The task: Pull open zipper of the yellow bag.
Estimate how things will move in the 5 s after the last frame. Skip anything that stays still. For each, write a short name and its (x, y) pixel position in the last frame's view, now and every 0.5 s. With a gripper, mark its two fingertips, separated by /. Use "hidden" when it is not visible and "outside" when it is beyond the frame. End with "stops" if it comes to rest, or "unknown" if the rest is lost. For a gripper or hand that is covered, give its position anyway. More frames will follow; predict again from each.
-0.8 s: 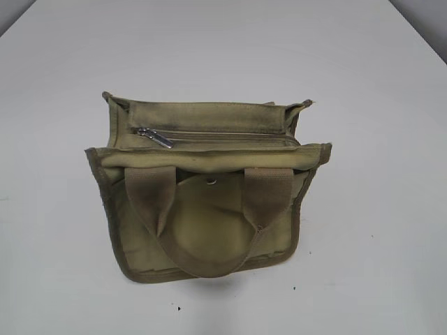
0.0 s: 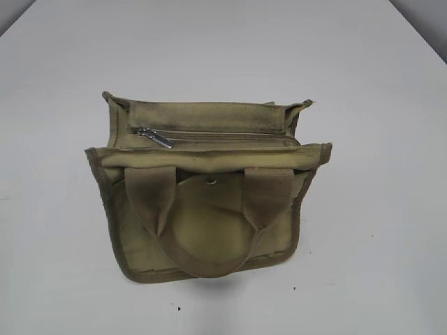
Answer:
robot's left gripper: outside outside outside (59, 118)/(74, 96) (123, 128)/(140, 112) (152, 115)/(157, 111) (154, 114)/(155, 113) stops
robot's right gripper: outside outside outside/(332, 38) (375, 161)/(414, 137) (242, 107)/(269, 79) (169, 122)/(191, 92) (146, 132)/(159, 110) (149, 151)/(161, 129) (169, 152)/(170, 152) (220, 138)/(220, 138) (319, 120)/(319, 120)

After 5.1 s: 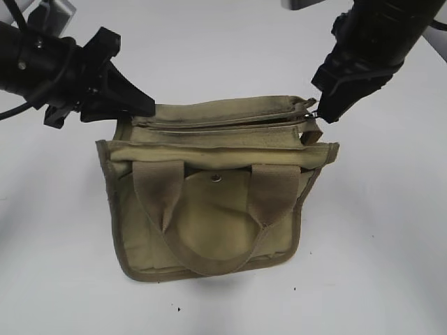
robot's left gripper: (156, 115)/(158, 114) (155, 116)/(158, 114) (120, 99)/(145, 82) outside outside stops
robot's right gripper: (326, 118)/(326, 118) (331, 116)/(336, 113) (340, 66)/(383, 50) outside outside stops

